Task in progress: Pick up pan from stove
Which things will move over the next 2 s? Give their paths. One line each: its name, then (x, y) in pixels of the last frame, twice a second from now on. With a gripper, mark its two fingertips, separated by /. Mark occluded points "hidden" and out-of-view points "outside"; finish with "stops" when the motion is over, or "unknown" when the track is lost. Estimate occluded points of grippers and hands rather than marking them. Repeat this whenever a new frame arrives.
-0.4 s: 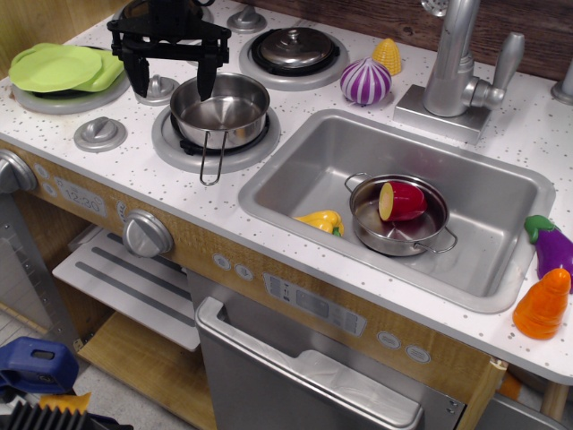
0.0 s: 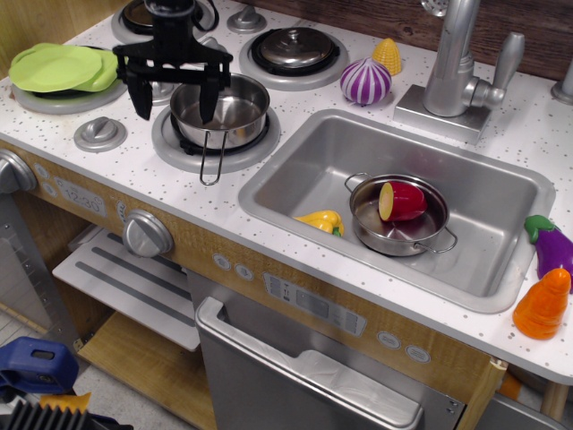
black robot gripper: (146, 119)/(207, 123) (148, 124)/(208, 126) (150, 131)/(204, 128) (169, 130)/(187, 128) (173, 128)/(184, 126)

